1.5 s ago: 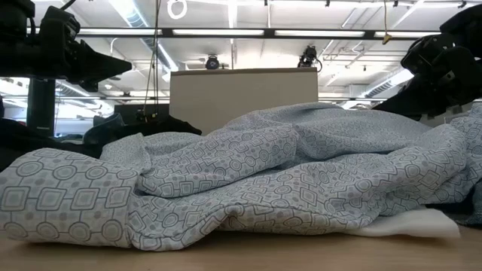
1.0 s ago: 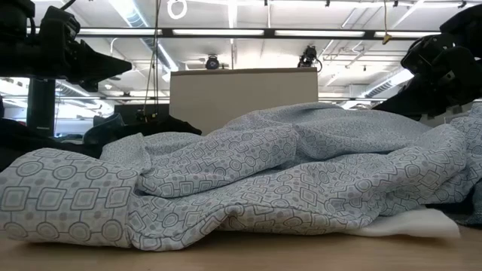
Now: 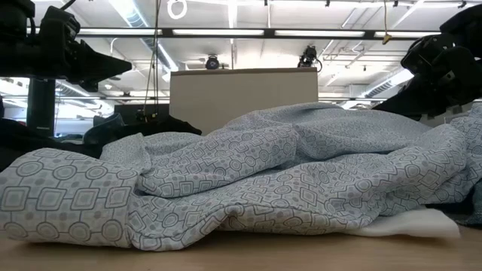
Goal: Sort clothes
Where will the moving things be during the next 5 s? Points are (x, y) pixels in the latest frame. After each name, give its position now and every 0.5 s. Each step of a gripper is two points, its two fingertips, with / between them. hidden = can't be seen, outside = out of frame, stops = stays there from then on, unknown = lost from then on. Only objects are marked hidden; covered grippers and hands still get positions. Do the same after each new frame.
robot's left gripper: (131, 66)/(130, 66) (131, 66)/(130, 66) (131, 66)/(130, 66) (131, 66)/(130, 66) (131, 66)/(130, 66) (131, 66)/(130, 66) (130, 62)/(130, 61) (130, 58)/(130, 57) (129, 51)/(129, 50) (120, 25)/(120, 24) (127, 37)/(126, 36)

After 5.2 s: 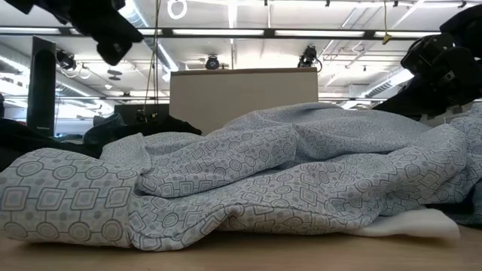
black garment: (152, 135) (152, 135) (152, 135) (163, 117) (191, 82) (229, 50) (252, 36) hidden hidden hidden hidden
robot's left gripper: (143, 40)/(142, 38) (155, 74)/(151, 64) (160, 123)/(157, 119) (168, 109)/(168, 109) (196, 14)/(196, 14) outside (246, 26)/(246, 26) (252, 63)/(256, 62) (234, 50)/(237, 47) (211, 3)/outside (176, 27)/(176, 17)
robot's right gripper: (372, 112)/(371, 113) (372, 112)/(371, 113) (372, 112)/(371, 113) (372, 112)/(371, 113) (372, 112)/(371, 113) (371, 111)/(370, 112) (371, 110)/(370, 111) (371, 110)/(370, 111) (367, 98)/(366, 99) (363, 79)/(363, 81) (358, 61)/(356, 65)

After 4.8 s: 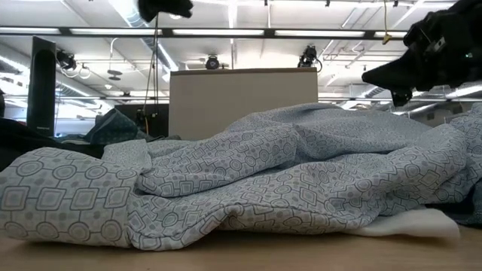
grey patterned garment: (249, 177) (249, 177) (249, 177) (249, 177) (249, 178) (284, 146) (293, 117) (267, 105) (247, 93) (246, 105) (246, 105)
robot's left gripper: (189, 15)/(190, 7) (166, 41)/(165, 32) (159, 50)/(157, 40) (152, 55)/(149, 45) (153, 51)/(150, 41) stops
robot's right gripper: (362, 75)/(361, 77) (343, 46)/(339, 54) (299, 42)/(292, 57) (260, 95)/(252, 100) (273, 136)/(263, 136) (282, 56)/(282, 56) outside outside outside (235, 69)/(235, 69) (240, 107)/(244, 109)

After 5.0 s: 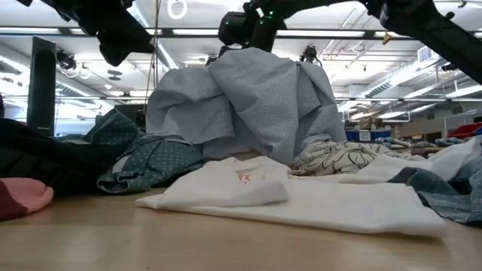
grey patterned garment: (246, 105) (246, 105) (246, 105) (246, 105) (245, 104) (244, 99) (234, 85) (223, 78) (215, 88) (212, 92) (213, 92)
cardboard box: (243, 119) (243, 119) (243, 119) (243, 119) (242, 119) (236, 119) stops
robot's left gripper: (154, 50)/(151, 40) (154, 51)/(151, 41) (154, 51)/(151, 41) (152, 50)/(149, 40) (154, 47)/(151, 37) (154, 48)/(152, 38) (155, 48)/(152, 38) (154, 51)/(151, 41) (152, 54)/(150, 45) (154, 68)/(155, 62) (161, 94)/(165, 95)
robot's right gripper: (240, 107)/(244, 109) (265, 33)/(270, 42) outside (345, 57)/(348, 63) (331, 116)/(335, 116) (312, 82)/(312, 82) outside (244, 13)/(244, 13) (251, 82)/(255, 84) (265, 39)/(271, 46) (281, 15)/(283, 26)

